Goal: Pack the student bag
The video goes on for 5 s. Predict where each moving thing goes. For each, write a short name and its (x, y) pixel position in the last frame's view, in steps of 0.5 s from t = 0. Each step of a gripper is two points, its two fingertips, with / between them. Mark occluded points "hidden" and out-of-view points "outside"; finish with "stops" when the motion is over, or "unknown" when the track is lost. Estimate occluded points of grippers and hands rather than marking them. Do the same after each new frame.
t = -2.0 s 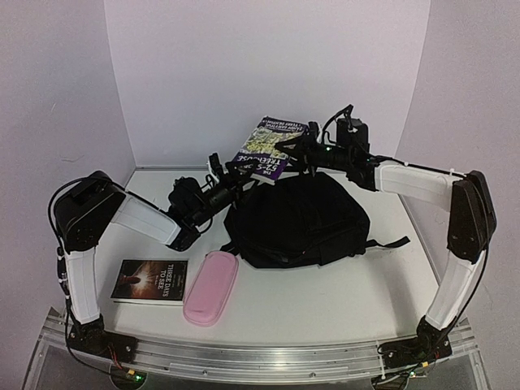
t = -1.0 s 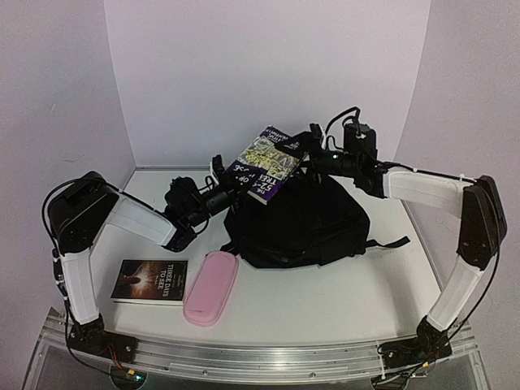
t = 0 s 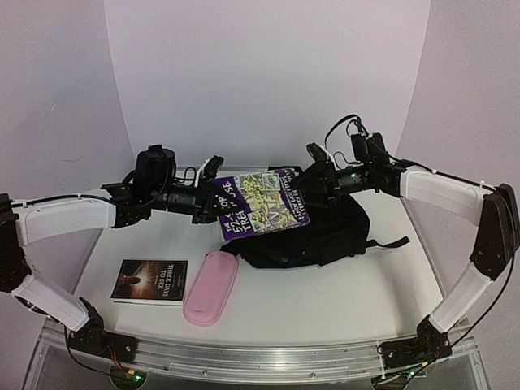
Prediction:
purple Treehouse book: (260, 204) (259, 200) (259, 197) (251, 194) (221, 189) (179, 192) (153, 196) (156, 201) (179, 207) (217, 211) (248, 207)
left gripper: (240, 205)/(238, 208) (236, 199)/(234, 203) (233, 194)/(230, 198) (227, 193)/(225, 197) (199, 190)/(198, 196) (164, 193)/(162, 200) (142, 197)/(140, 204) (145, 202)/(143, 210) (168, 207)/(166, 214) (203, 208)/(201, 215) (234, 204)/(233, 211)
right gripper: (292, 184)/(300, 197) (289, 191)/(294, 198) (286, 196)/(289, 198) (284, 194)/(287, 193) (283, 182)/(287, 183) (255, 210)/(262, 215) (234, 231)/(246, 240) (237, 229)/(246, 235) (259, 190)/(263, 193) (264, 174)/(267, 177) (264, 172)/(267, 175)

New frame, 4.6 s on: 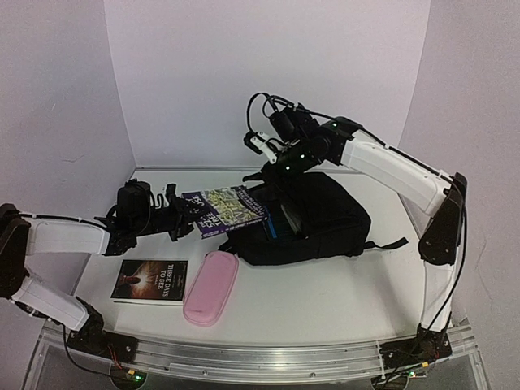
purple Treehouse book: (225, 211) (253, 206) (274, 206) (291, 206) (292, 207) (296, 207) (299, 205) (300, 203) (299, 206) (298, 210) hidden
left gripper: (210, 209)/(208, 215) (240, 203)/(239, 210) (261, 201)/(259, 207) (277, 198)/(276, 205) (275, 193)/(273, 204) (277, 197)/(276, 204) (278, 191)/(275, 200) (277, 182)/(272, 193) (227, 200)/(207, 215) (180, 245)/(153, 263) (164, 272)/(136, 297)
right gripper: (264, 173)/(267, 176) (264, 171)/(267, 175) (265, 169)/(269, 173) (267, 167)/(271, 170) (273, 164)/(276, 167) (275, 164)/(278, 167) (291, 156)/(294, 160) (311, 146)/(315, 149) (300, 158)/(303, 162) (281, 170)/(295, 179) (278, 172)/(295, 180)

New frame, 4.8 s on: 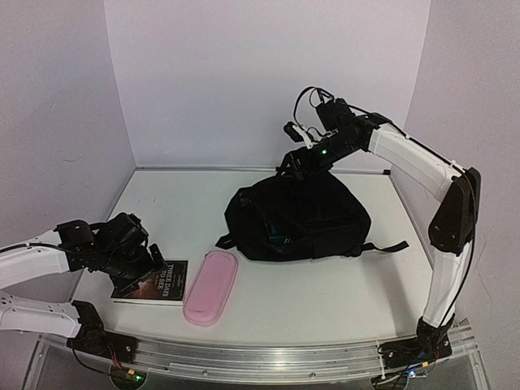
dark Three Days to See book: (150, 281) (150, 281) (154, 277) (165, 265) (185, 242) (186, 242) (189, 240) (196, 235) stops
left gripper: (166, 267)/(138, 288) (163, 277)/(134, 307) (158, 267)/(134, 297) (161, 250)/(142, 276) (176, 230)/(159, 249) (175, 232)/(162, 250) (176, 232)/(165, 249) (180, 227)/(172, 241) (180, 225)/(174, 235) (180, 224)/(175, 229) (176, 218)/(173, 223)
right gripper: (278, 171)/(295, 180) (277, 172)/(295, 180) (277, 173)/(295, 181) (276, 178)/(294, 186) (274, 189)/(290, 197) (235, 217)/(250, 225) (205, 240)/(217, 248) (206, 245)/(215, 251) (205, 247)/(213, 253) (205, 249)/(211, 254) (207, 240)/(215, 247)

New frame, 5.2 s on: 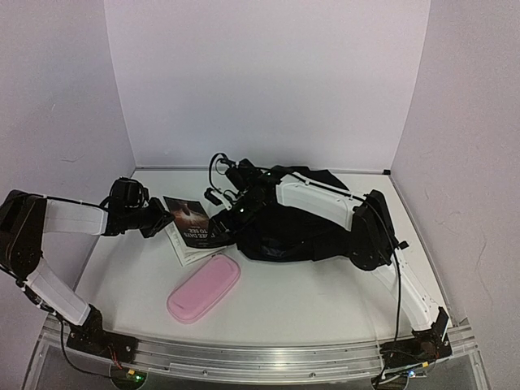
dark Three Days to See book: (195, 231) (193, 229) (193, 229) (193, 230) (192, 231) (193, 233) (193, 234) (192, 234) (195, 222) (204, 194) (217, 185)
left gripper: (175, 216)/(171, 221) (175, 213)/(171, 218) (176, 210)/(173, 216) (176, 210)/(173, 216) (176, 206)/(172, 216) (176, 206)/(173, 225) (173, 209)/(168, 229) (174, 213)/(170, 227) (180, 206)/(177, 212) (188, 184)/(186, 187) (200, 175)/(198, 177)
right gripper: (208, 234)/(218, 242) (194, 242)/(210, 251) (184, 243)/(200, 255) (184, 241)/(204, 255) (186, 241)/(206, 255) (188, 241)/(208, 254) (188, 241)/(207, 254) (185, 242)/(204, 256) (197, 228)/(214, 240) (227, 196)/(239, 203) (242, 179)/(250, 183)

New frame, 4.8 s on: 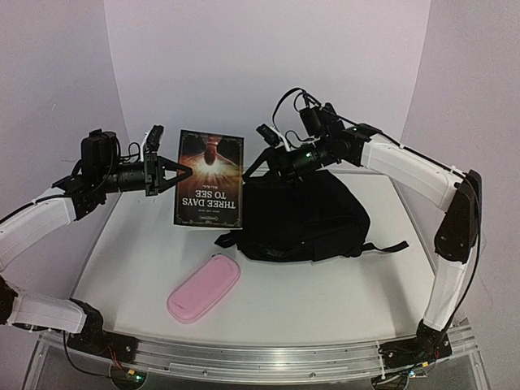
dark Three Days to See book: (209, 180) (226, 190) (230, 185) (243, 157) (252, 132) (251, 130) (249, 132) (247, 139) (242, 149) (215, 157) (177, 169)
left gripper: (193, 171)/(190, 173) (209, 179)/(206, 181) (214, 171)/(212, 175) (206, 173)/(202, 187) (205, 173)/(202, 195) (225, 170)/(223, 189) (240, 167)/(239, 182) (236, 164)/(236, 175) (233, 167)/(232, 176) (207, 176)/(206, 183) (175, 184)/(172, 191)
right gripper: (242, 179)/(253, 184) (242, 180)/(247, 182) (243, 173)/(245, 174) (255, 147)/(258, 150) (266, 125)/(269, 128) (265, 124)/(268, 128) (264, 126)/(267, 131) (262, 135)/(265, 139) (257, 144)/(260, 148) (248, 159)/(254, 164) (235, 179)/(247, 186)

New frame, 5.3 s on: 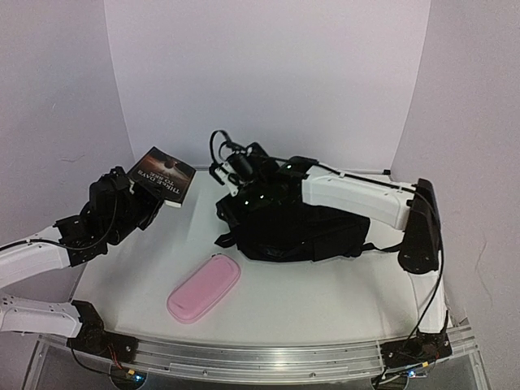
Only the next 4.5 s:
dark Three Days to See book: (162, 176) (154, 182) (158, 184) (197, 200) (228, 198) (238, 208) (260, 221) (267, 208) (279, 202) (291, 201)
left gripper: (161, 191)/(158, 197) (153, 196)/(150, 203) (156, 198)/(154, 205) (190, 209)/(188, 215) (214, 209)/(211, 215) (219, 222)/(217, 227) (240, 230)/(237, 235) (252, 214)/(249, 220) (265, 206)/(262, 211) (275, 200)/(272, 206)
right gripper: (219, 214)/(233, 228) (232, 236)/(245, 245) (268, 239)/(274, 242) (281, 197)/(285, 201) (292, 172)/(295, 175) stops

